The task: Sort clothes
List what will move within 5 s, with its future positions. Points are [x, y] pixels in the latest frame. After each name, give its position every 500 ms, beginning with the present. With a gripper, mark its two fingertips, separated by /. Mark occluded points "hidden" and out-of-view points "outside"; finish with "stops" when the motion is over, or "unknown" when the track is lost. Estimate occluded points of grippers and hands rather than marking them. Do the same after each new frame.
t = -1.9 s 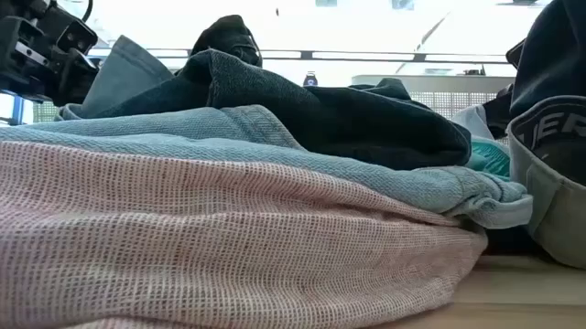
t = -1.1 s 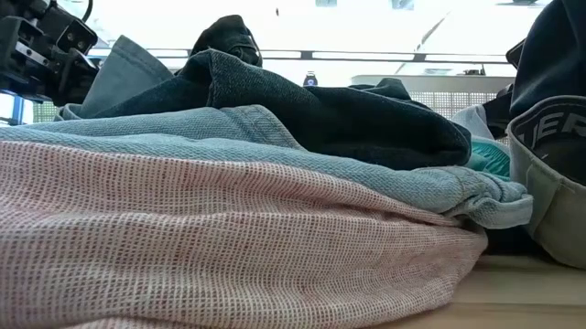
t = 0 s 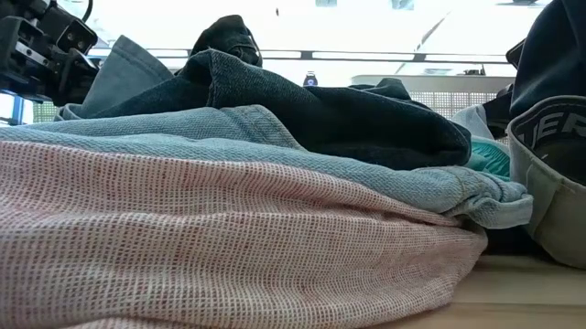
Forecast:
dark navy garment: [563, 78] [563, 78] [563, 78] [563, 78] [563, 78] [563, 78] [563, 78] [563, 78] [558, 76] [552, 74] [494, 50]
right gripper: [513, 102]/[522, 106] [529, 103]/[538, 107] [544, 104]/[554, 107] [534, 83]/[545, 84] [483, 29]/[501, 25] outside outside outside outside outside outside

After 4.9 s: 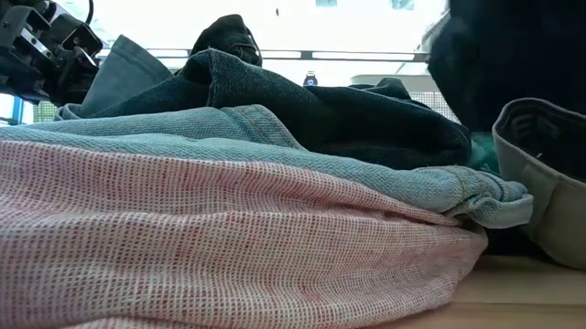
dark navy garment: [513, 55] [421, 32] [453, 16] [415, 52] [399, 85] hidden hidden hidden hidden hidden hidden
black garment: hidden [577, 43] [572, 18] stops
right gripper: outside outside outside outside [403, 60]/[411, 60] [428, 113]/[441, 113] [408, 82]/[422, 89] [419, 104]/[433, 108] [438, 120]/[451, 120] outside outside

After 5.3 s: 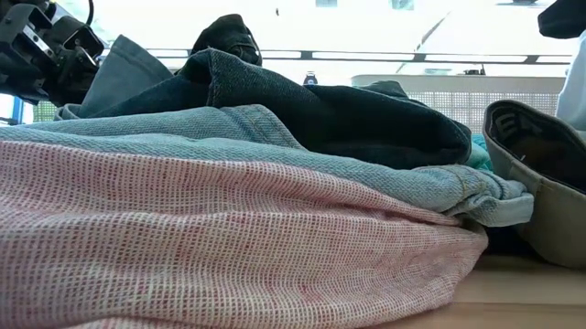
black garment: [572, 18] [573, 20] [545, 47] [506, 52] [480, 41] [460, 45] [460, 62] [447, 86] stops
white garment: [579, 94] [579, 94] [529, 100] [470, 83] [467, 67] [489, 98] [528, 110] [535, 113] stops
left gripper: [151, 114]/[146, 123] [151, 114]/[146, 123] [156, 104]/[152, 113] [164, 86]/[160, 95] [156, 56]/[150, 62] [145, 1]/[137, 2] [181, 6]/[182, 12] [193, 19]/[195, 28] [195, 25]/[197, 35] [197, 32]/[198, 40] [200, 40]/[201, 48]
right gripper: outside outside outside outside outside outside outside [381, 90]/[389, 91] [408, 111]/[419, 112] [415, 74]/[427, 81] [424, 36]/[433, 49]

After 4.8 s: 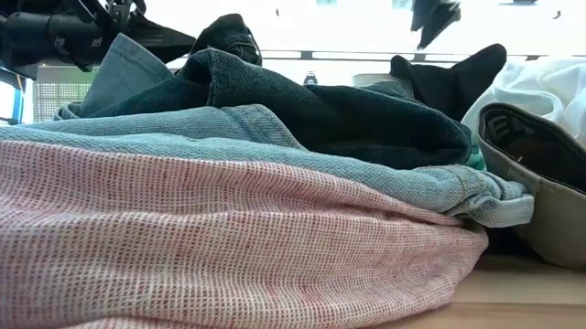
black garment: [448, 90] [449, 85] [440, 76] [424, 66] hidden hidden hidden hidden hidden hidden hidden
white garment: [536, 113] [536, 113] [536, 114] [537, 115] [537, 115] [537, 115] [519, 101] [472, 65] [426, 29] [407, 23] [388, 17]
right gripper: [412, 31]/[421, 49] [442, 42]/[450, 49] [450, 49]/[458, 49] [434, 75]/[444, 76] [425, 112]/[439, 114] [422, 67]/[435, 77] [429, 10]/[439, 33] outside outside outside outside

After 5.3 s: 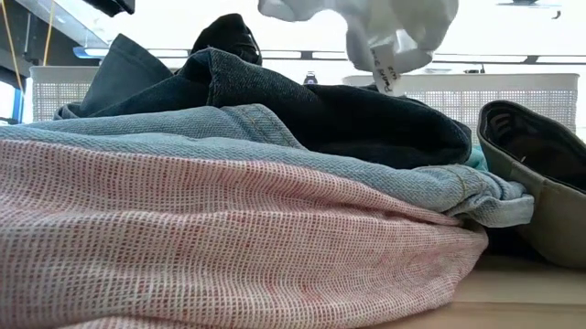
white garment: [377, 14] [279, 3] [216, 39] [182, 66] hidden hidden hidden hidden hidden hidden hidden
khaki shorts with black waistband: [548, 186] [548, 186] [548, 186] [548, 186] [548, 186] [548, 186] [548, 186] [548, 186] [571, 183] [533, 110] [471, 88]
turquoise garment: [478, 164] [478, 164] [478, 164] [478, 164] [478, 164] [478, 164] [478, 164] [478, 164] [493, 172] [490, 168] hidden
left gripper: outside outside [178, 55]/[185, 49] [184, 66]/[196, 57] [184, 65]/[198, 54] [178, 51]/[190, 40] [172, 37]/[181, 26] outside outside outside outside

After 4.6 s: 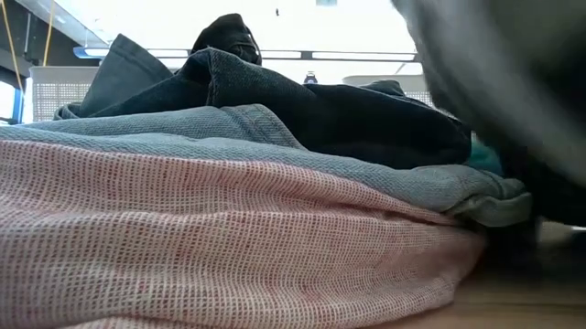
khaki shorts with black waistband: [522, 91] [458, 87] [454, 82] [411, 63] [353, 38] [190, 37] hidden hidden hidden hidden hidden
turquoise garment: [489, 166] hidden hidden hidden [472, 142] [515, 177] stops
left gripper: outside outside outside outside outside outside [201, 71]/[209, 66] [199, 83]/[210, 76] [190, 96]/[203, 88] [168, 92]/[179, 88] [186, 112]/[196, 106]

